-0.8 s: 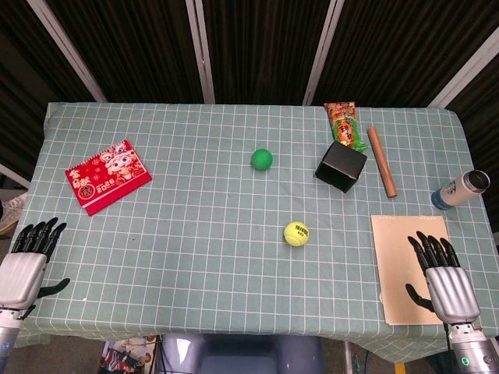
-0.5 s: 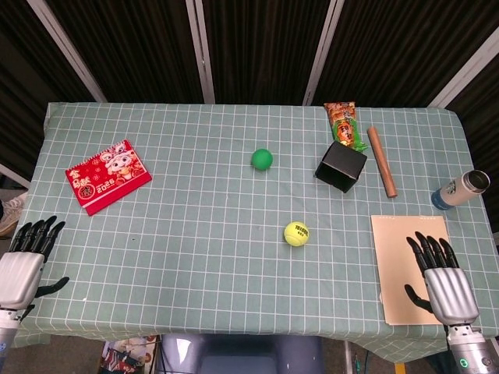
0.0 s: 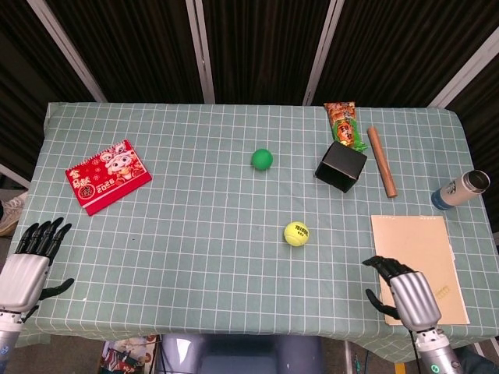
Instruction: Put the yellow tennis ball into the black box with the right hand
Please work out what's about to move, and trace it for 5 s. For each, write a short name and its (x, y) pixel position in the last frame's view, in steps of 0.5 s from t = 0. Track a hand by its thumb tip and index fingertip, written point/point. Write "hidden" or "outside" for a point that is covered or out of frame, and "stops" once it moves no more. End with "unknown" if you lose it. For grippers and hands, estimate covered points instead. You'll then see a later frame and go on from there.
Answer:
yellow tennis ball: (296, 234) (296, 234) (296, 234) (296, 234) (296, 234) (301, 229) (309, 213) (311, 207) (314, 199) (318, 190) (319, 186)
left robot hand: (73, 280)/(70, 225) (76, 280)/(74, 225) (77, 278)/(75, 223) (76, 273)/(71, 219) stops
right robot hand: (367, 290)/(363, 263) (322, 294)/(316, 279) (291, 292)/(283, 284) (282, 281)/(275, 274) (278, 271)/(269, 260) (282, 261)/(272, 247) (290, 249)/(281, 230) (295, 242)/(287, 214) (302, 234)/(295, 203) (306, 226)/(300, 195) (305, 221)/(298, 190)

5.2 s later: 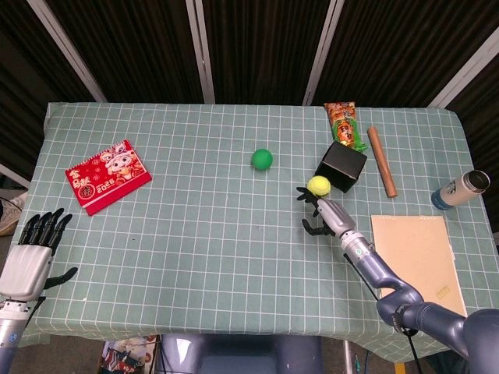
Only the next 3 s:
yellow tennis ball: (319, 186) (325, 180) (334, 175) (334, 169) stops
left robot hand: (76, 269)/(71, 215) (76, 268)/(70, 214) (76, 268)/(70, 214) (76, 268)/(70, 214) (76, 269)/(70, 215) (75, 274)/(70, 220) (70, 286)/(64, 230)
right robot hand: (303, 220)/(297, 189) (304, 213)/(298, 182) (311, 213)/(305, 183) (315, 208)/(306, 178) (317, 212)/(307, 181) (335, 235)/(327, 199) (411, 270)/(417, 229)

